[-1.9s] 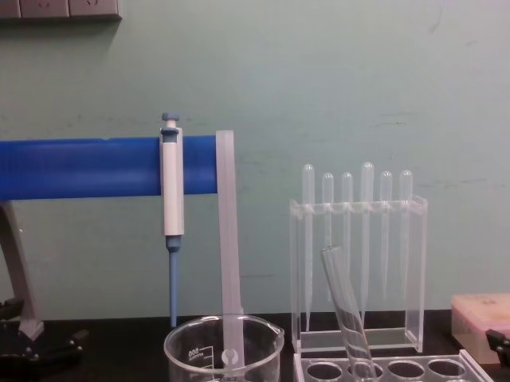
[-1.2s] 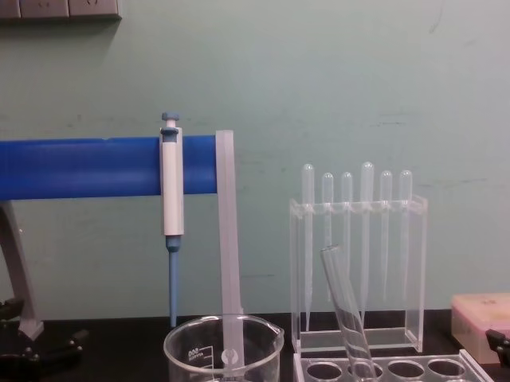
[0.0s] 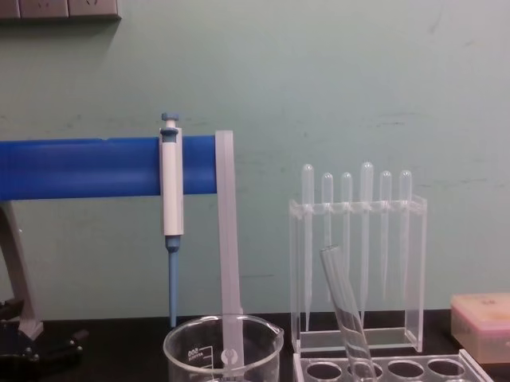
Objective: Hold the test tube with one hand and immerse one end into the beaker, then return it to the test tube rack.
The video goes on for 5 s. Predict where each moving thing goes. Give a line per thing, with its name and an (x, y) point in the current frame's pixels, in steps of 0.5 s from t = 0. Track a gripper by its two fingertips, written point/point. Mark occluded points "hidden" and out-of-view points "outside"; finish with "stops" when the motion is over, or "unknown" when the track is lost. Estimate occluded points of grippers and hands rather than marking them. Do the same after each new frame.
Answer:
glass test tube: (356, 349) (356, 349) (356, 349) (356, 349) (356, 349) (363, 310) (373, 243) (381, 190) stops
robot's right gripper: outside (407, 355)/(436, 302) (335, 330)/(370, 289) (312, 317)/(345, 285) (320, 311)/(336, 296) (330, 274)/(340, 266) (355, 160)/(367, 156) (358, 139)/(370, 135) stops

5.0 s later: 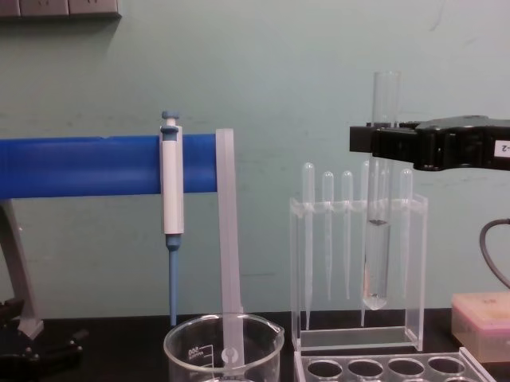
glass test tube: (381, 191) (381, 191) (381, 191) (381, 191) (377, 191) (352, 205) (296, 240) (241, 276) (222, 302) (227, 323) (231, 339)
robot's right gripper: (358, 140)/(370, 137) (358, 140)/(370, 137) (358, 140)/(370, 137) (358, 140)/(370, 137) (358, 140)/(370, 137) (311, 137)/(324, 132) (198, 149)/(212, 144) (188, 220)/(203, 212) (203, 262)/(217, 254) (205, 286)/(219, 277) (209, 294)/(222, 285)

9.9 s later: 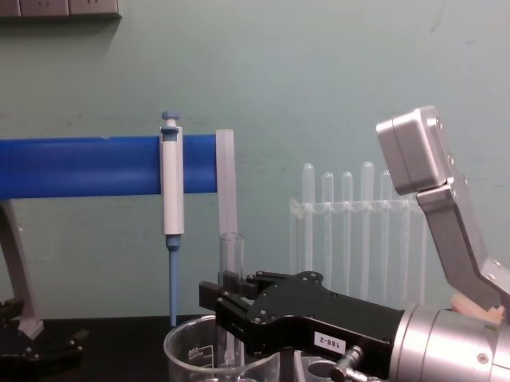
glass test tube: (230, 339) (230, 339) (230, 339) (230, 339) (230, 339) (230, 339) (230, 339) (231, 337) (227, 278) (255, 189) (332, 179)
robot's right gripper: (208, 293)/(221, 284) (208, 293)/(221, 284) (208, 293)/(221, 284) (208, 293)/(221, 284) (208, 293)/(221, 284) (208, 293)/(221, 284) (208, 293)/(221, 284) (208, 293)/(221, 284) (207, 246)/(221, 238) (210, 127)/(225, 121) (319, 126)/(333, 120)

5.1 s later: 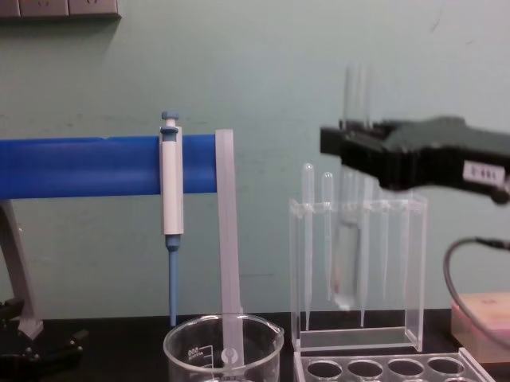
glass test tube: (351, 187) (367, 250) (371, 263) (371, 266) (371, 263) (382, 279) (380, 286) (375, 309) (373, 334) (375, 343) (385, 346)
robot's right gripper: (329, 142)/(342, 136) (344, 202)/(357, 195) (346, 217)/(360, 210) (346, 218)/(360, 211) (346, 214)/(359, 207) (358, 229)/(372, 222) (358, 238)/(371, 231) (351, 260)/(365, 253) (350, 288)/(364, 280) (346, 302)/(366, 291) (353, 266)/(401, 243)

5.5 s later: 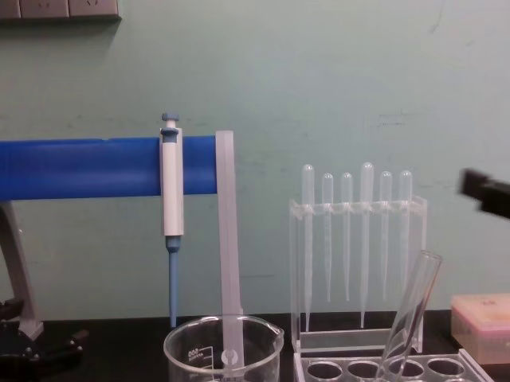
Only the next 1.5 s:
robot's right gripper: (466, 184)/outside outside outside outside

